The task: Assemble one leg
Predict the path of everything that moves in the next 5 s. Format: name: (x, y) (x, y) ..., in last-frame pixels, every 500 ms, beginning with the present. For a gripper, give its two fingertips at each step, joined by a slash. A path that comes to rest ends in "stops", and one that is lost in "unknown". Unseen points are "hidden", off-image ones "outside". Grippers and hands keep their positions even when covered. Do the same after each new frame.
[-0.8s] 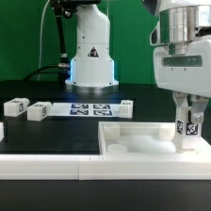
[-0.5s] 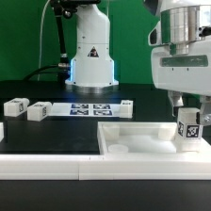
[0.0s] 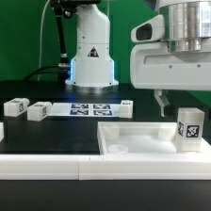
gripper: (172, 116)/outside (169, 120)/outside (173, 121)/(205, 122) (180, 121)/(199, 122) (184, 120)/(199, 123) (190, 120)/(198, 124) (190, 119)/(199, 125) (182, 118)/(208, 126) (174, 120)/outside (169, 121)/(209, 123) (179, 122)/(199, 122)

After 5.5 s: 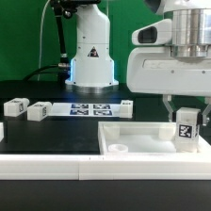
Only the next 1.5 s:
gripper: (180, 121)/(198, 123) (183, 121)/(198, 124) (188, 121)/(194, 125) (187, 120)/(193, 125)

